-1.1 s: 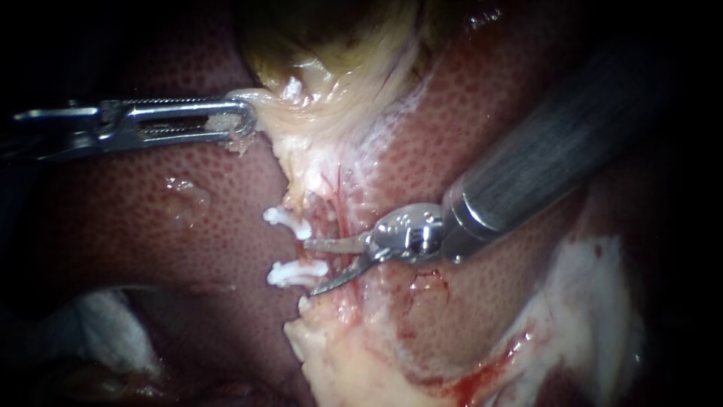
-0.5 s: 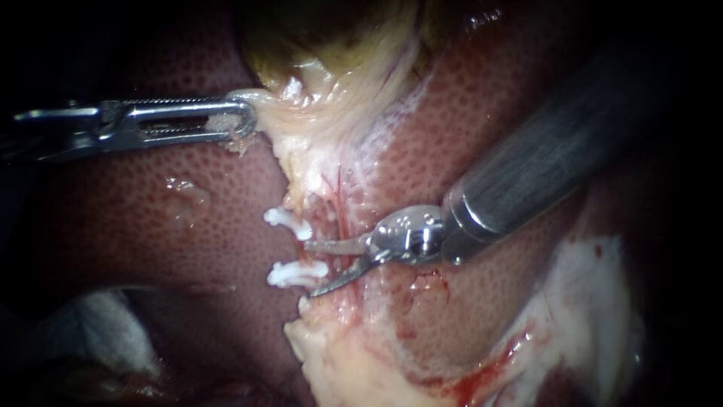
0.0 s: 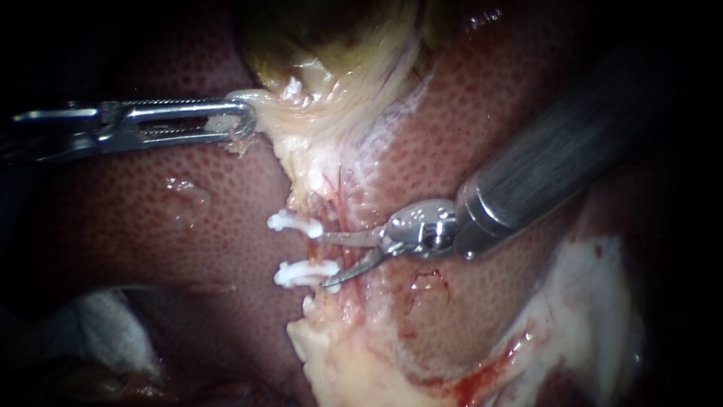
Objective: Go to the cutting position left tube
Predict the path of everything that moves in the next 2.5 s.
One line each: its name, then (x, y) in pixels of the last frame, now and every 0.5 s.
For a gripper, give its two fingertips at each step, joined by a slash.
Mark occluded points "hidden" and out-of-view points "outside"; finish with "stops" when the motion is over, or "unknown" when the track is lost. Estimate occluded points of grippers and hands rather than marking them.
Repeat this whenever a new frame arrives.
right gripper: (317, 237)/(321, 285) (315, 231)/(312, 278) (299, 233)/(285, 277) (280, 232)/(270, 276) (264, 235)/(264, 283) (260, 235)/(260, 283)

